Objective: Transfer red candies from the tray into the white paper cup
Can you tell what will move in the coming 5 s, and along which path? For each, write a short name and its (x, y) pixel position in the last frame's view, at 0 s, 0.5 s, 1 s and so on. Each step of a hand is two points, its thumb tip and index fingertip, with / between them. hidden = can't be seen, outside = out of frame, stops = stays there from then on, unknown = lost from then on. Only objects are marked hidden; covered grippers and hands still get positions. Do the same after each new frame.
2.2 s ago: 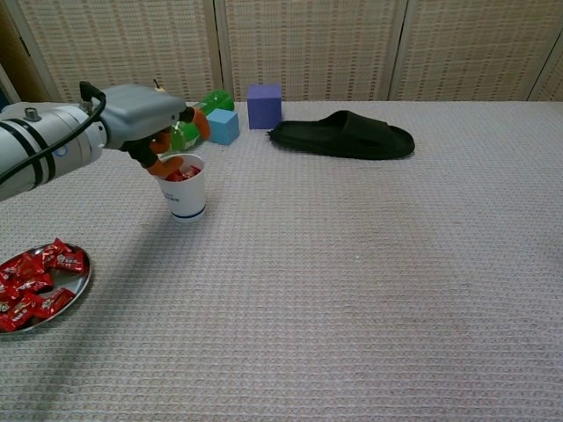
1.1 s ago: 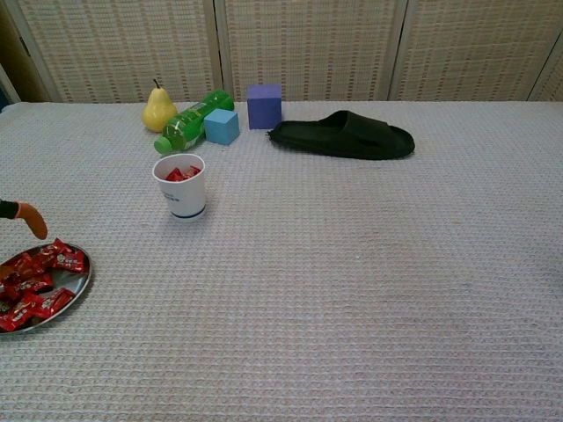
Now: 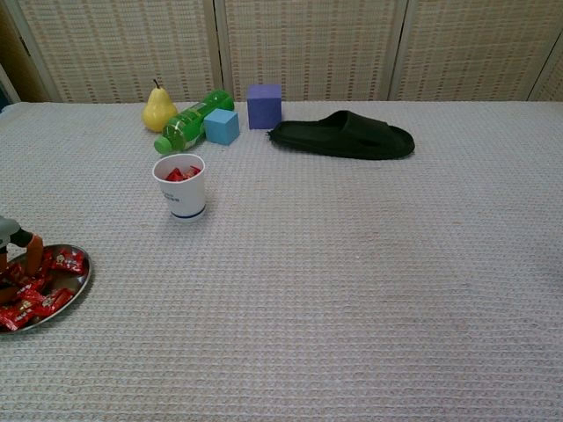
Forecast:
red wrapped candy: (21, 273) (21, 266) (55, 190) (132, 157) (172, 153) (175, 173) stops
red wrapped candy: (55, 302) (59, 300) stops
robot hand with orange fingertips: (18, 289)/(32, 273) (21, 278)/(33, 262) (58, 200)/(67, 187) (136, 167)/(143, 155) (175, 162)/(179, 150) (185, 162)/(206, 135) (142, 204)/(173, 171) (58, 293)/(102, 248) (48, 309)/(90, 267) (57, 307)/(85, 279) (58, 310)/(79, 290)

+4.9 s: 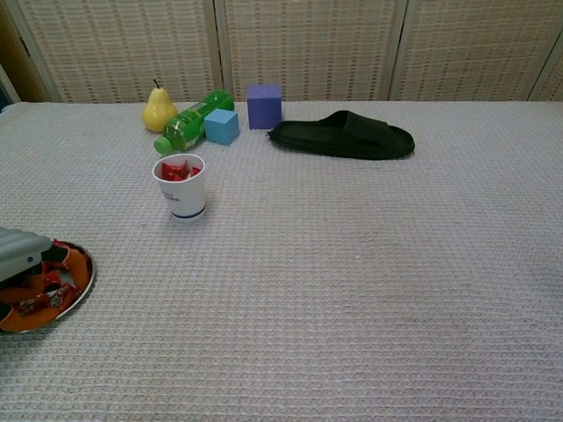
red wrapped candy: (63, 296) (49, 299) (67, 250) (127, 163) (179, 156) (186, 172) stops
robot hand with orange fingertips: (59, 310)/(83, 288) (53, 309)/(64, 298) (68, 258)/(80, 248) (132, 171)/(142, 164) (181, 161)/(194, 149) (173, 174)/(202, 140) (94, 229)/(134, 186) (21, 289)/(63, 249) (7, 316)/(47, 279) (14, 319)/(42, 294) (12, 301)/(32, 295)

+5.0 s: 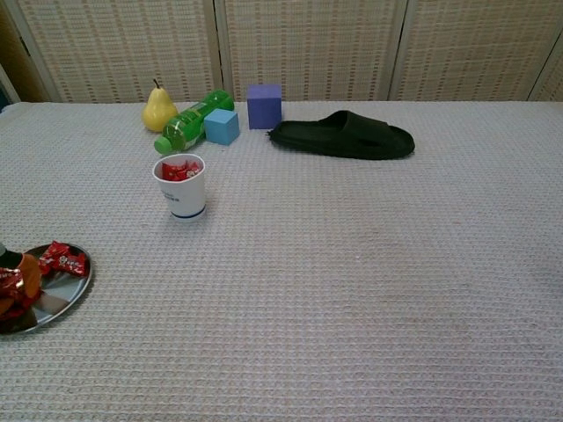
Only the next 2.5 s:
red wrapped candy: (10, 282) (4, 284) (14, 255) (78, 181) (169, 141) (191, 147)
robot hand with orange fingertips: (12, 301)/(32, 295) (4, 289)/(15, 301) (14, 257)/(22, 271) (82, 173)/(90, 192) (172, 133)/(178, 153) (193, 139)/(198, 155)

